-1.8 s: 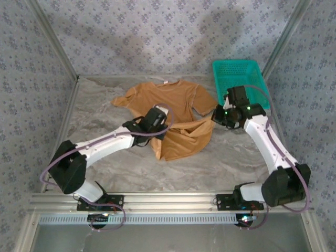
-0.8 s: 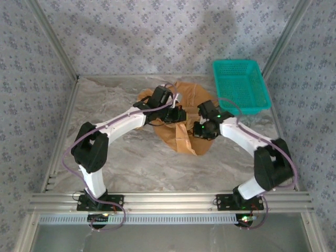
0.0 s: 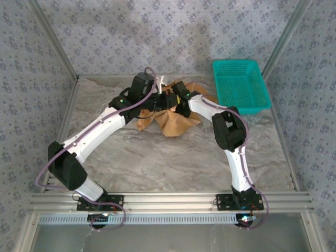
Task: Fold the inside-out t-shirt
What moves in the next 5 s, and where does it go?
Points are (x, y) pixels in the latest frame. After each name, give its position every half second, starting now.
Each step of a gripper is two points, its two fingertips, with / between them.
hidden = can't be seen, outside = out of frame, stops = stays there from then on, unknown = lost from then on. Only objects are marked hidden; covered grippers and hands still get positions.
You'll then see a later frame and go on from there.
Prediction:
orange t-shirt: (174, 108) (172, 113) (170, 116) (171, 123) (172, 127) (172, 129) (172, 129) (175, 126) (177, 124) (177, 125) (170, 117)
robot's left gripper: (179, 101)/(179, 101) (165, 108)/(165, 108) (147, 107)/(147, 107) (144, 119)/(146, 118) (143, 122)/(147, 120) (154, 115)/(162, 114) (172, 116)/(179, 115) (163, 101)/(163, 101) (158, 109)/(158, 109) (160, 109)/(160, 109) (140, 98)/(140, 98)
robot's right gripper: (169, 108)/(182, 114) (176, 117)/(176, 117) (181, 101)/(181, 101) (181, 102)/(181, 103) (182, 116)/(194, 119) (182, 125)/(182, 125) (183, 125)/(183, 125) (198, 126)/(198, 126) (197, 129)/(203, 130) (175, 116)/(184, 116) (190, 99)/(190, 100)

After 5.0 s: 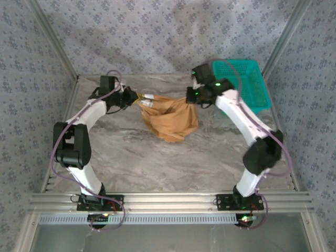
orange t-shirt: (170, 117) (173, 117) (174, 119) (175, 121) (175, 123) (174, 121) (173, 121) (172, 122) (178, 120) (188, 121) (192, 122)
robot's left gripper: (139, 98)/(139, 98) (137, 108)/(137, 108) (155, 112)/(165, 111) (162, 125)/(173, 125) (167, 124)/(167, 124) (153, 88)/(153, 88) (154, 106)/(154, 106) (154, 105)/(154, 105) (146, 104)/(150, 101) (144, 115)/(150, 111) (158, 118)/(163, 115)
robot's right gripper: (191, 99)/(191, 99) (210, 128)/(210, 128) (203, 130)/(203, 130) (203, 130)/(203, 130) (206, 130)/(206, 130) (205, 139)/(205, 139) (191, 128)/(199, 128) (164, 129)/(174, 126) (176, 114)/(176, 114) (216, 115)/(216, 115) (215, 115)/(215, 115)

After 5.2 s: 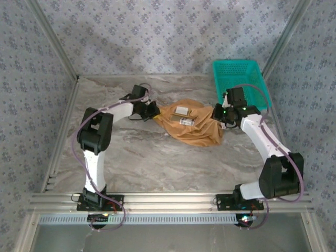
orange t-shirt: (193, 122) (163, 99) (169, 116) (175, 133) (175, 133) (176, 132) (174, 130) stops
robot's left gripper: (160, 114)/(160, 114) (124, 75)/(124, 75) (123, 121)/(130, 118) (175, 125)/(181, 131) (181, 132)/(181, 133) (179, 118)/(179, 118) (177, 112)/(177, 112) (175, 112)/(175, 112) (175, 112)/(175, 112) (174, 113)/(174, 113) (173, 107)/(173, 107)
robot's right gripper: (214, 114)/(215, 114) (226, 101)/(227, 101) (210, 125)/(210, 125) (209, 125)/(209, 125) (210, 124)/(211, 125) (213, 125)/(214, 125) (210, 124)/(214, 125) (187, 128)/(190, 128) (180, 121)/(187, 121) (185, 118)/(185, 118) (190, 111)/(190, 111)

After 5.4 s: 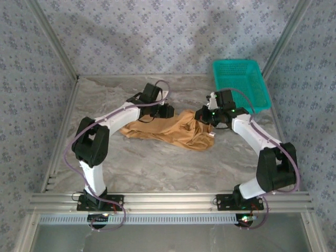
robot's left gripper: (170, 113)/(173, 113) (178, 124)/(185, 126) (182, 122)/(188, 123) (182, 111)/(182, 111) (173, 111)/(173, 111) (178, 124)/(184, 123) (179, 123)/(179, 123) (179, 121)/(179, 121) (179, 130)/(179, 130) (179, 127)/(179, 127) (170, 117)/(170, 117)
robot's right gripper: (194, 118)/(194, 118) (194, 119)/(194, 119) (194, 118)/(194, 118) (200, 117)/(200, 117) (197, 125)/(197, 125) (195, 121)/(195, 121) (197, 121)/(198, 121) (200, 125)/(200, 125) (192, 131)/(198, 131) (186, 129)/(191, 130) (187, 113)/(187, 113)

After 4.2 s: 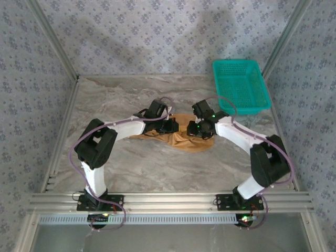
robot's left gripper: (179, 130)/(179, 130) (178, 125)/(178, 125) (174, 118)/(174, 118) (178, 129)/(178, 129) (178, 129)/(178, 129) (178, 127)/(178, 127) (193, 127)/(193, 127) (195, 129)/(195, 129) (195, 129)/(195, 129) (192, 129)/(192, 129) (190, 122)/(190, 122)
robot's right gripper: (190, 133)/(195, 134) (188, 127)/(188, 127) (190, 127)/(190, 127) (196, 136)/(200, 137) (186, 138)/(194, 136) (192, 131)/(192, 131) (211, 138)/(211, 138) (207, 137)/(212, 137) (199, 136)/(204, 136) (200, 129)/(200, 129) (207, 123)/(207, 123)

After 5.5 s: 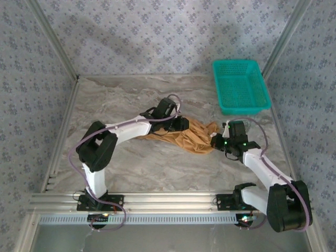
orange t-shirt: (182, 134) (184, 135) (184, 135) (180, 131) (180, 131) (180, 132) (179, 130) (177, 129) (180, 134) stops
robot's left gripper: (185, 127)/(189, 126) (194, 128)/(199, 129) (196, 134)/(196, 134) (200, 113)/(200, 113) (185, 114)/(188, 112) (187, 125)/(194, 124) (187, 124)/(187, 124) (194, 109)/(194, 109) (182, 140)/(185, 139) (185, 131)/(191, 133) (184, 132)/(191, 137)
robot's right gripper: (212, 141)/(212, 141) (211, 137)/(211, 137) (211, 135)/(211, 135) (210, 129)/(210, 129) (210, 118)/(210, 118) (208, 119)/(208, 119) (208, 119)/(208, 119) (210, 125)/(210, 126) (208, 131)/(208, 131) (204, 133)/(204, 133) (205, 133)/(205, 133)

